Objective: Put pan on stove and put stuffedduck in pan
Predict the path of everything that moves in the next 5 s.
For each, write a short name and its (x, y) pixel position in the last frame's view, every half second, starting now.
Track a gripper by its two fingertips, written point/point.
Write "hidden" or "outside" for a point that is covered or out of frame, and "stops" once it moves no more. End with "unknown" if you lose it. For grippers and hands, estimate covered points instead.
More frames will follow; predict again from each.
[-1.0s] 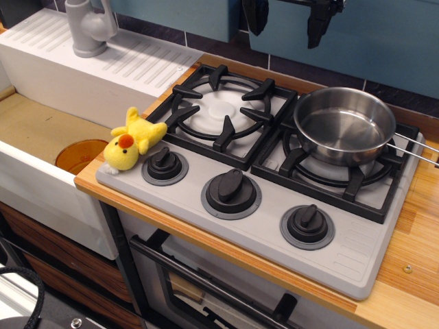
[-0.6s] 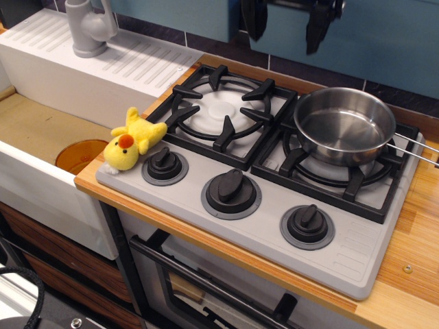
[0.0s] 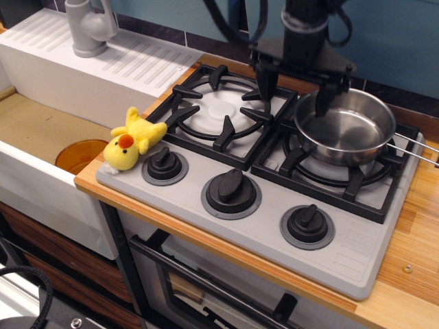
steel pan: (346, 127) (347, 127) (349, 126) (329, 96) (309, 66) (268, 64) (227, 62) (223, 81) (219, 90) stops
black robot gripper: (266, 101)/(320, 116) (267, 112)/(315, 126) (291, 119)/(307, 123) (275, 83)/(289, 87) (259, 47)/(271, 50) (220, 46)/(231, 49) (181, 45)/(191, 48) (173, 48)/(196, 56) (162, 32)/(204, 47) (164, 21)/(206, 35) (165, 27)/(206, 42)

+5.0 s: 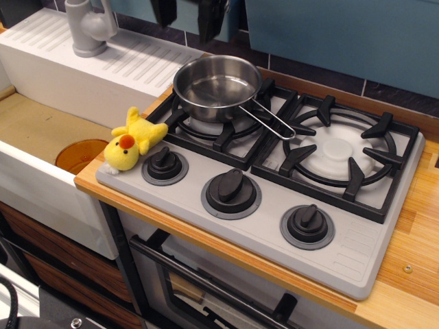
yellow stuffed duck: (132, 141) (132, 141) (132, 141) (132, 141) (132, 141) (125, 147) (121, 136) (145, 41) (179, 21) (194, 51) (209, 82)
black robot gripper: (165, 27)/(206, 42) (111, 56)/(155, 75) (58, 84)/(104, 108) (91, 110)/(133, 133) (117, 136)/(151, 154) (118, 145)/(141, 162) (115, 137)/(139, 154) (135, 49)/(161, 63) (167, 29)/(195, 41) (169, 35)/(208, 50) (172, 41)/(221, 58)

